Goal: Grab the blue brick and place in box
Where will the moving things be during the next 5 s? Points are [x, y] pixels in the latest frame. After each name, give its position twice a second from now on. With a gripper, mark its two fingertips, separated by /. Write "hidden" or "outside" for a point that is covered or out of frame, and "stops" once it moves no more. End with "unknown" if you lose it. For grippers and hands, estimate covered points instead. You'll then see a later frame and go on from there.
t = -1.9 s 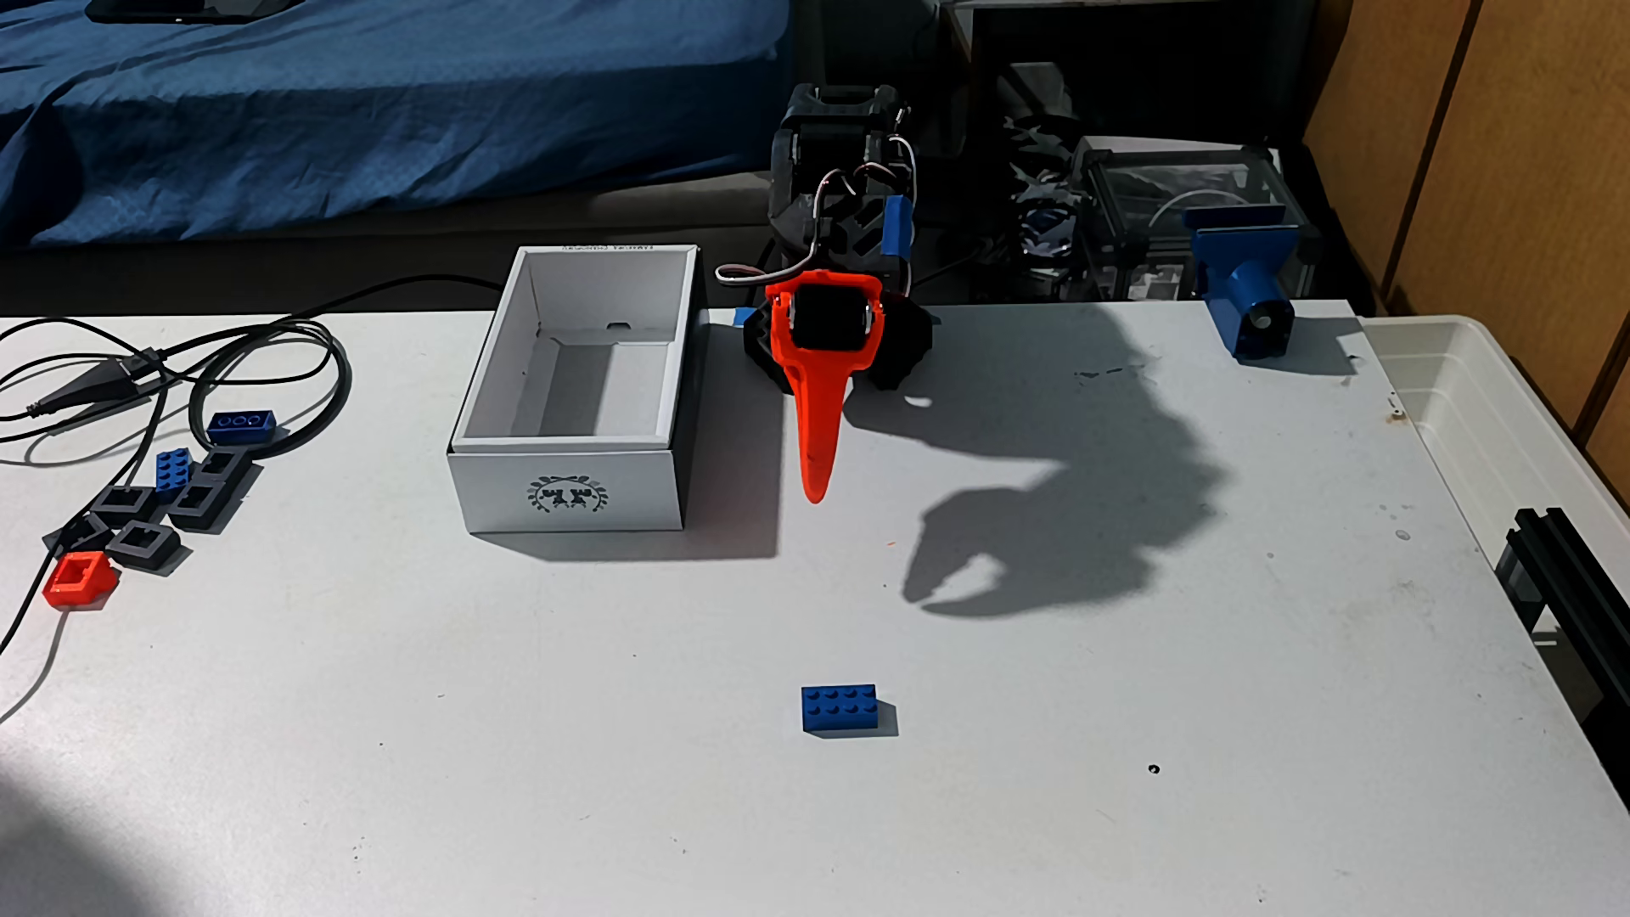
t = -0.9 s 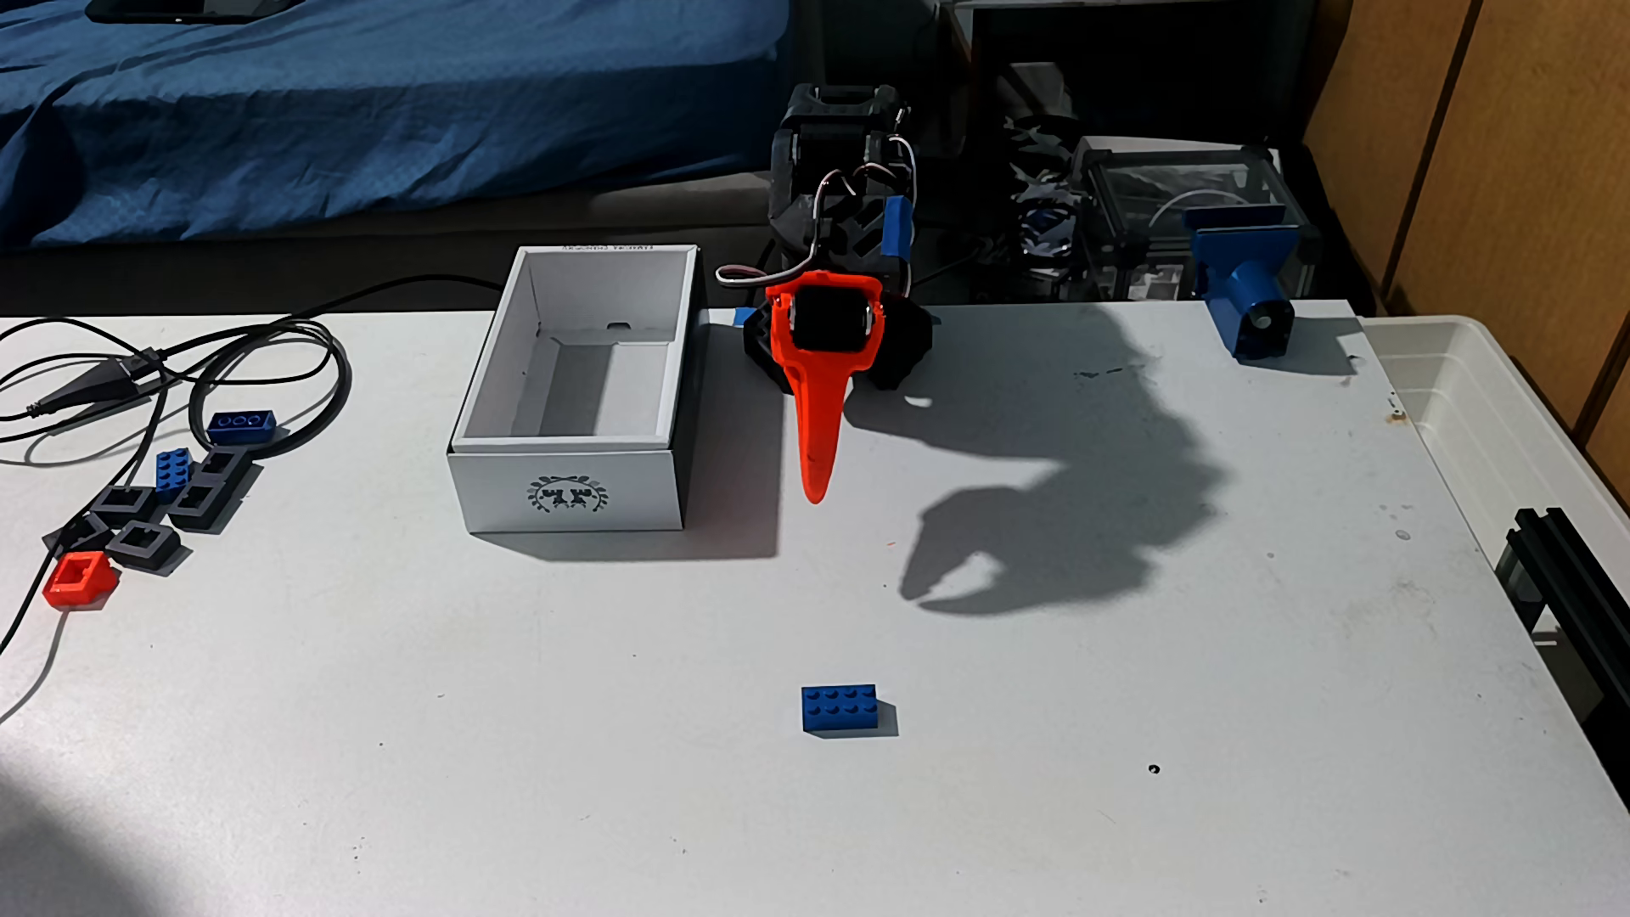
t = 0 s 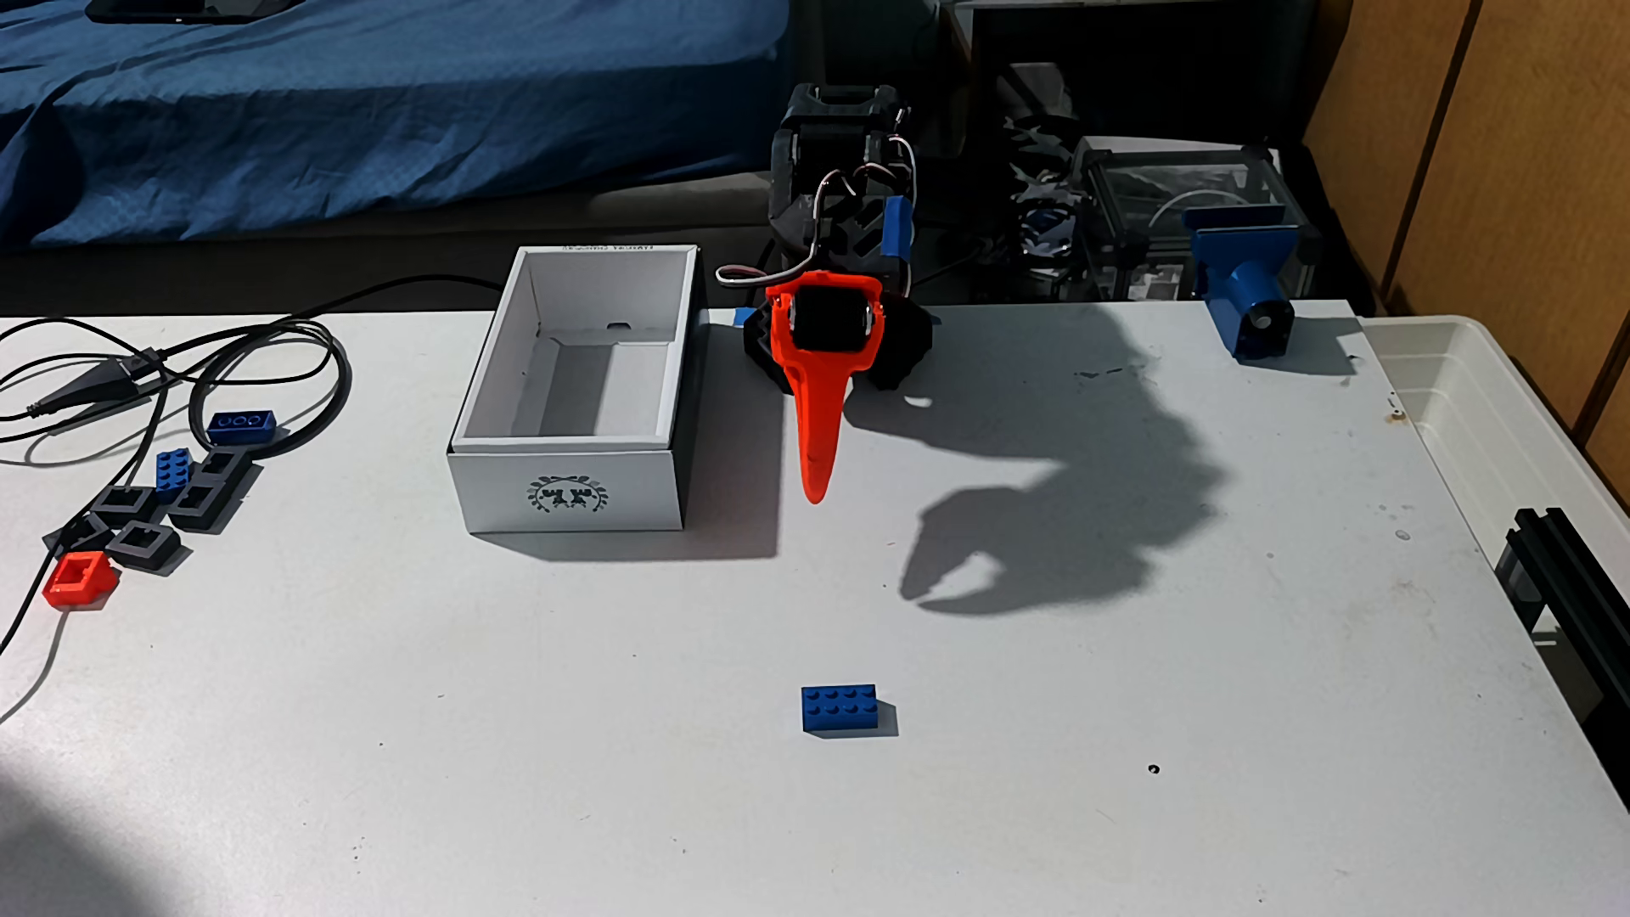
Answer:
gripper: [817, 500]/[817, 500] [817, 500]/[817, 500] [817, 500]/[817, 500] [817, 500]/[817, 500] [817, 500]/[817, 500] [804, 475]/[804, 475] [802, 439]/[802, 439] [800, 418]/[800, 418] [784, 348]/[784, 348] [763, 304]/[763, 304] [752, 441]/[752, 441]

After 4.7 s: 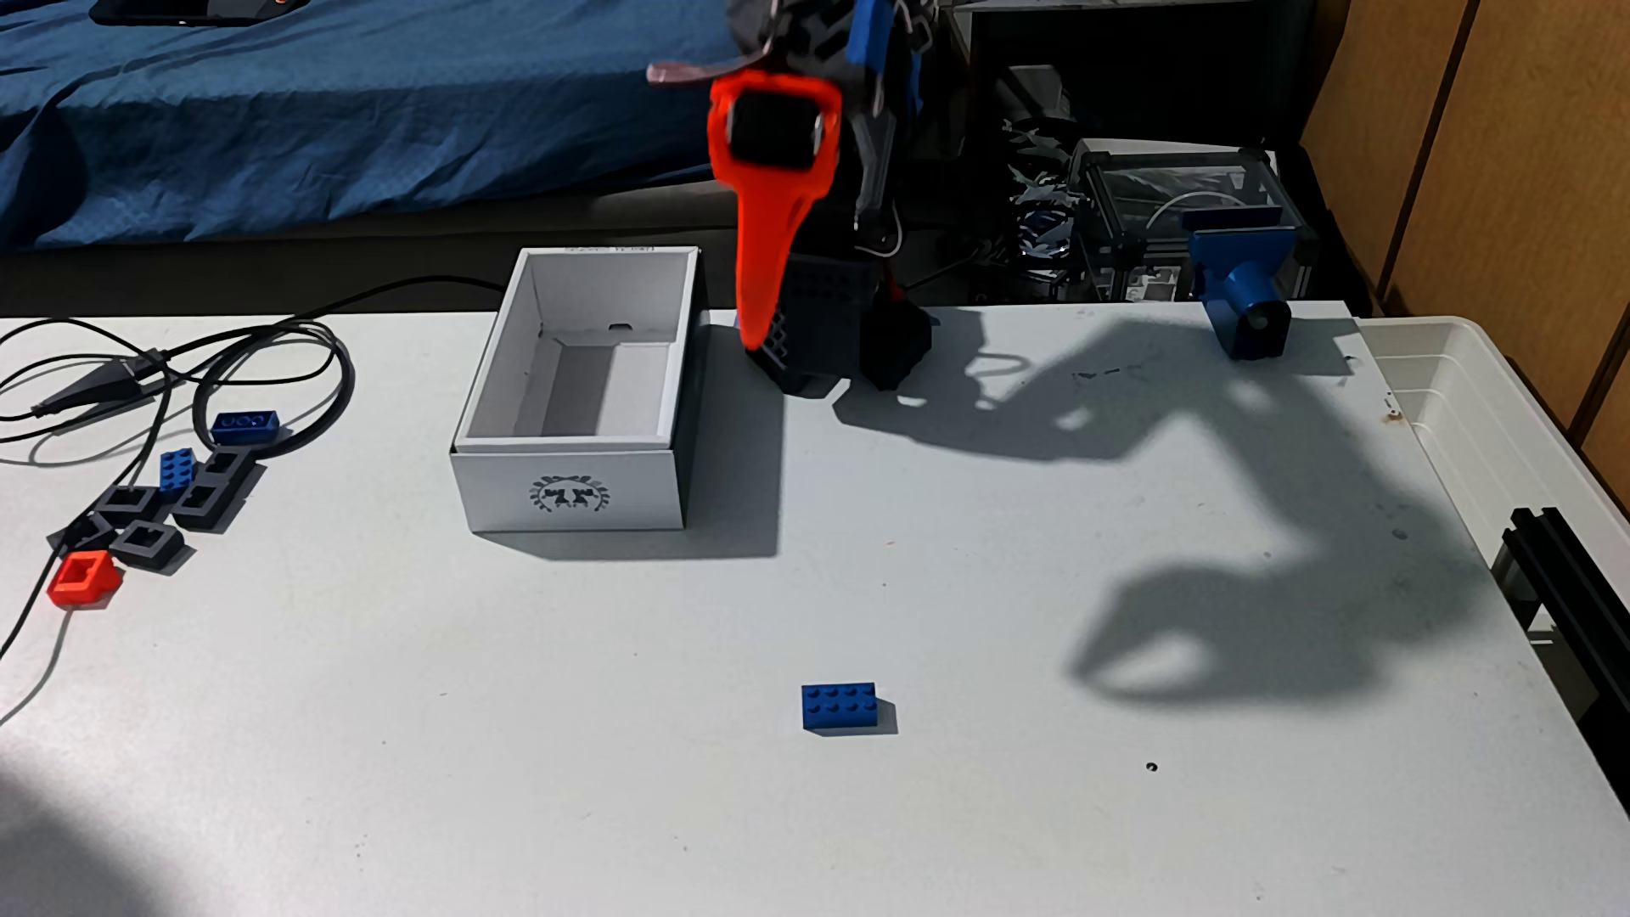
gripper: [751, 345]/[751, 345] [753, 480]/[753, 480] [818, 526]/[818, 526] [831, 594]/[831, 594] [831, 656]/[831, 656] [844, 673]/[839, 709] [844, 691]/[838, 737] stops

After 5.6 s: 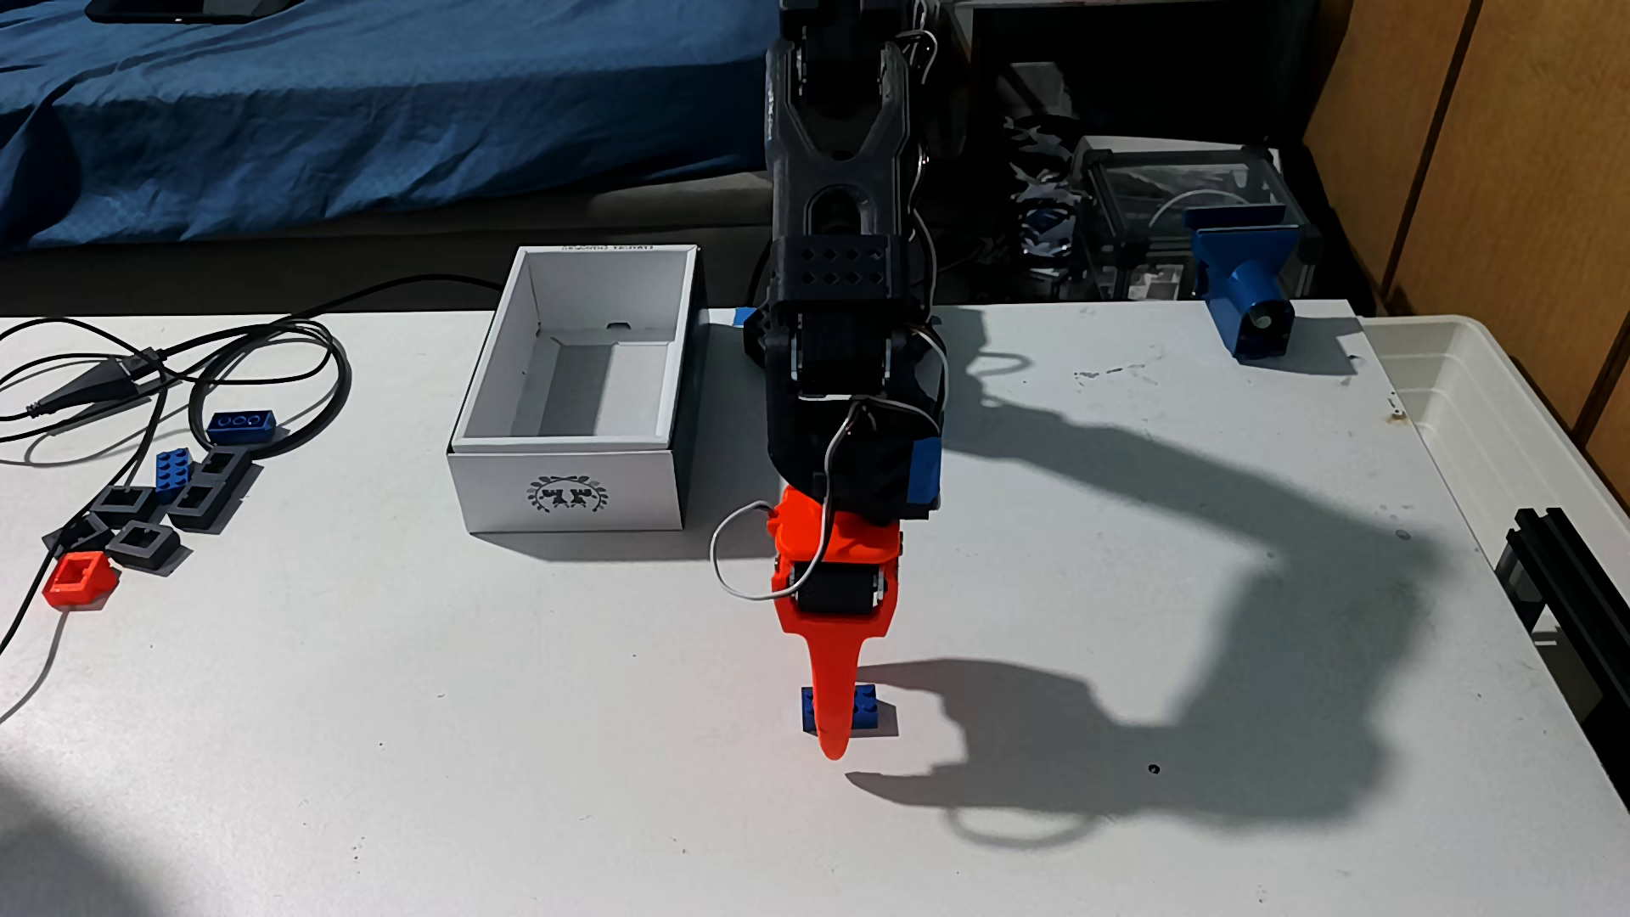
blue toy brick: [838, 706] [838, 706] [838, 706] [838, 701] [838, 687] [823, 662] [775, 621] [703, 557] [632, 476] [591, 396] [580, 330]
gripper: [844, 692]/[838, 744] [844, 692]/[838, 748] [844, 696]/[838, 754] [844, 698]/[842, 715] [844, 697]/[842, 710] [843, 669]/[842, 682] [789, 626]/[785, 639] [719, 564]/[713, 576] [641, 482]/[634, 492] [587, 393]/[579, 403] [592, 332]/[587, 341]

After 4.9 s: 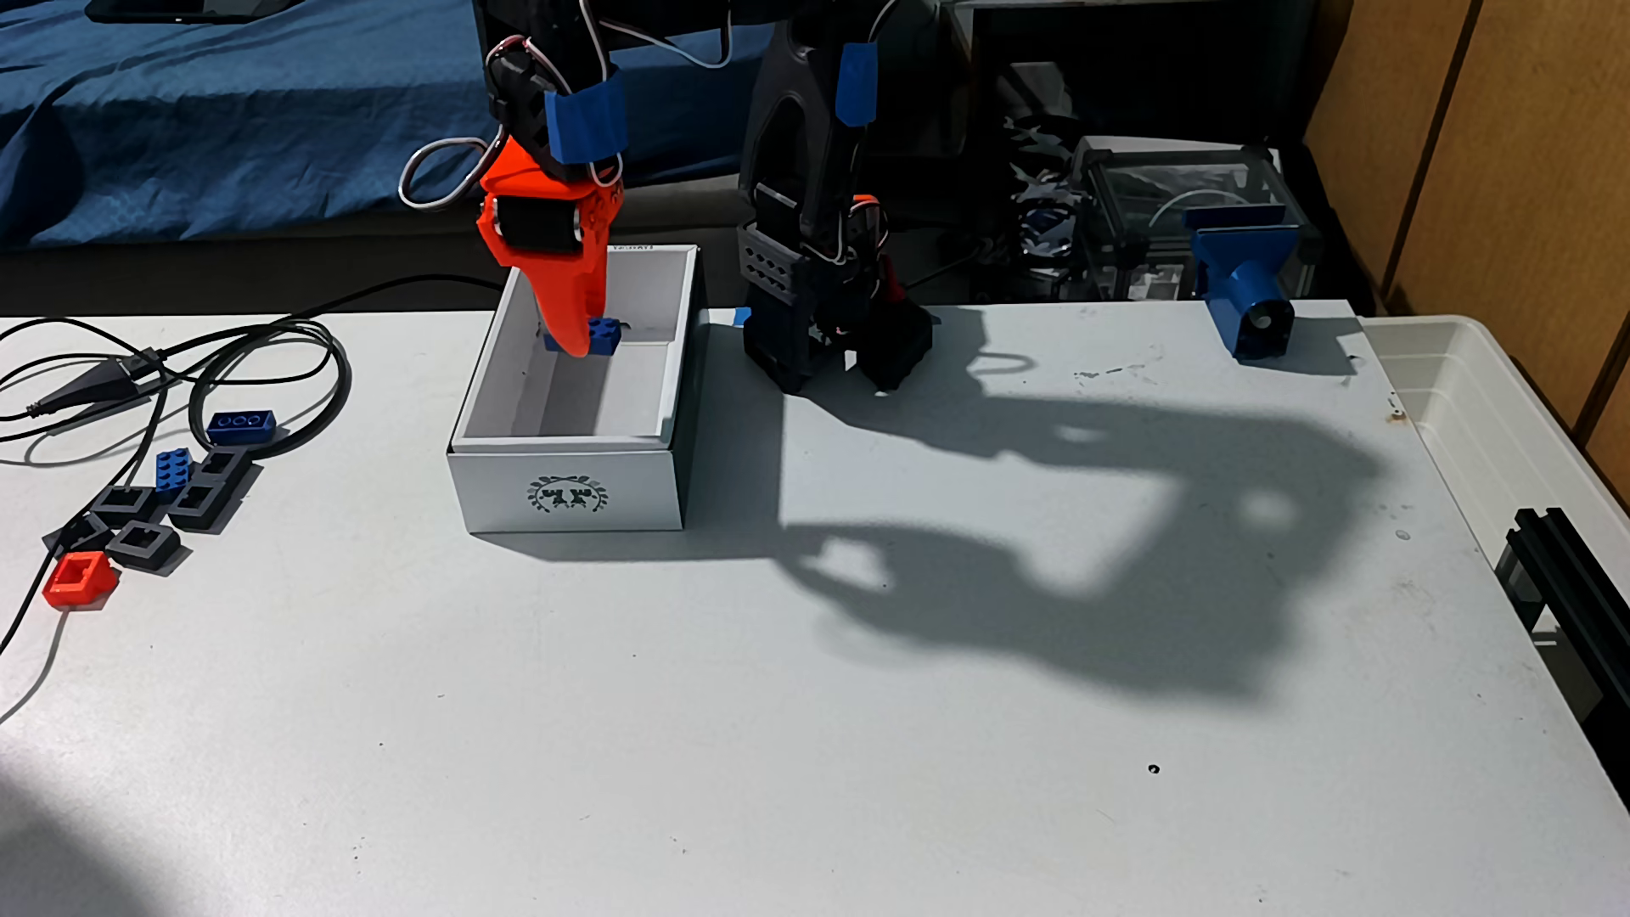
blue toy brick: [581, 334] [576, 315] [569, 347] [590, 395] [609, 436] stops
gripper: [589, 341]/[583, 350] [584, 315]/[579, 324] [564, 333]/[559, 341] [564, 336]/[548, 362] [561, 331]/[542, 358] [543, 309]/[515, 333] [532, 314]/[490, 328] [612, 365]/[573, 383] [745, 405]/[726, 429] [816, 459]/[809, 481] [818, 457]/[811, 469]

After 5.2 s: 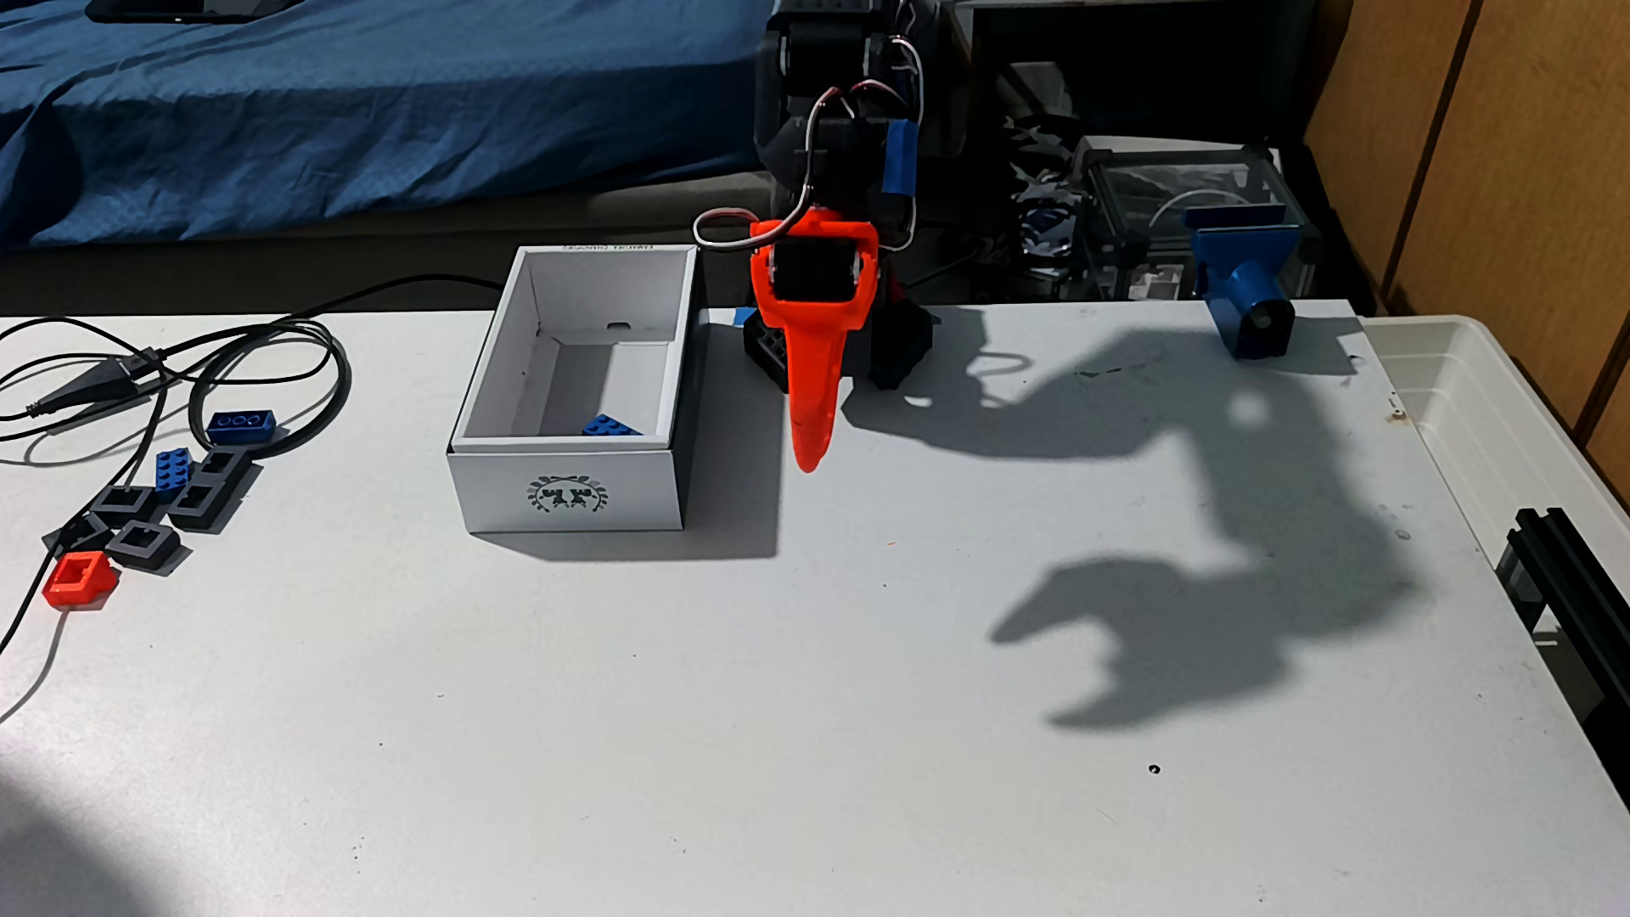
gripper: [817, 469]/[811, 474] [827, 520]/[823, 513] [836, 507]/[833, 492] [819, 497]/[815, 476] [821, 509]/[817, 495] stops

